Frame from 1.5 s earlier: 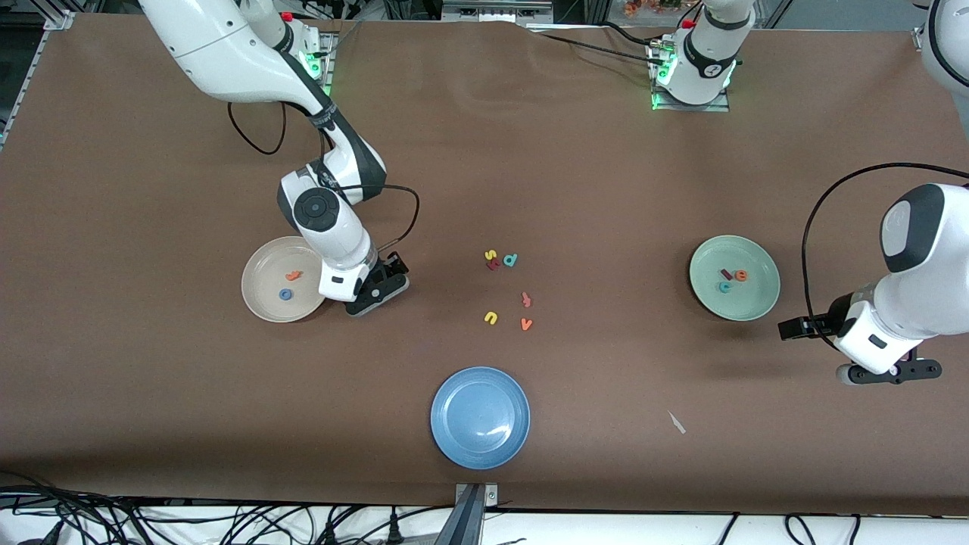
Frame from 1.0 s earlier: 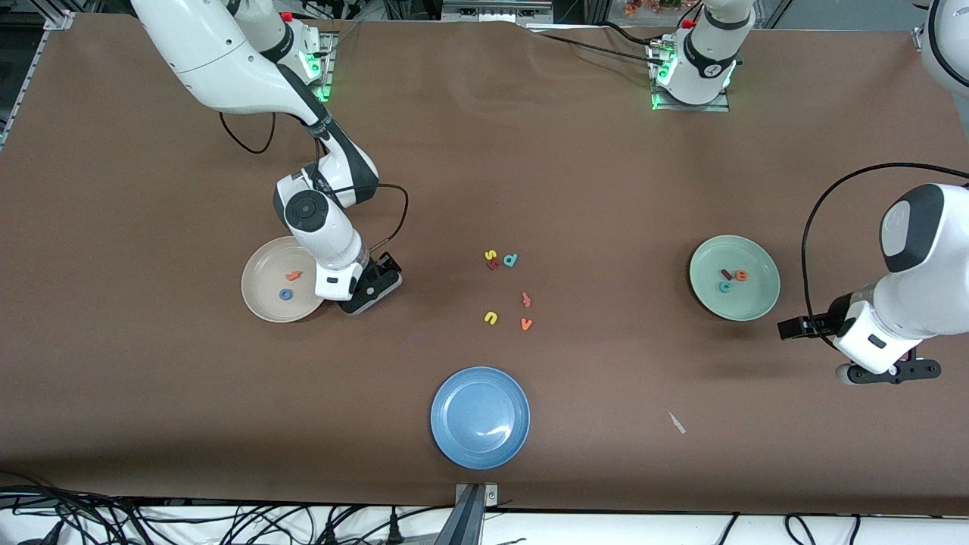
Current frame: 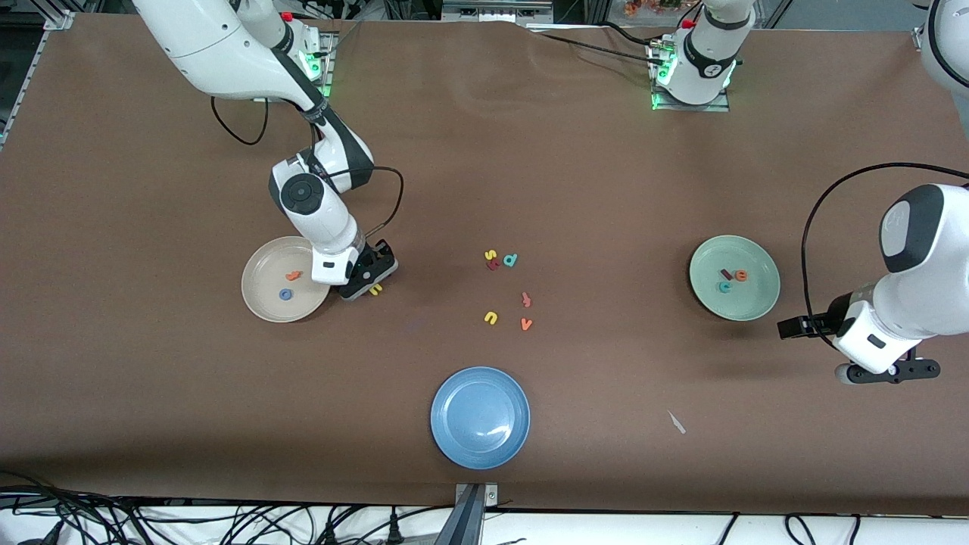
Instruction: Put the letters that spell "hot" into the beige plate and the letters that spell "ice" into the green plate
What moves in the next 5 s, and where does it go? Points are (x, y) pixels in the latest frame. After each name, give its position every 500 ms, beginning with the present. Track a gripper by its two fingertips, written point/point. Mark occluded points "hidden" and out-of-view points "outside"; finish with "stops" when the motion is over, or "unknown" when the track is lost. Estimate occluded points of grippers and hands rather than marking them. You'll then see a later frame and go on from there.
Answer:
yellow letter h: (375, 289) (375, 289) (375, 289) (364, 291) (350, 294) (336, 296) (318, 295) (309, 294) stops
robot's right gripper: (362, 292)/(386, 275) (363, 293)/(385, 277) (366, 293)/(383, 281) (368, 293)/(382, 283) (370, 293)/(379, 287) (336, 296)/(346, 290) (286, 301)/(298, 294) (276, 291)/(308, 274) (249, 268)/(285, 254) (187, 215)/(232, 203) (151, 177)/(203, 169)

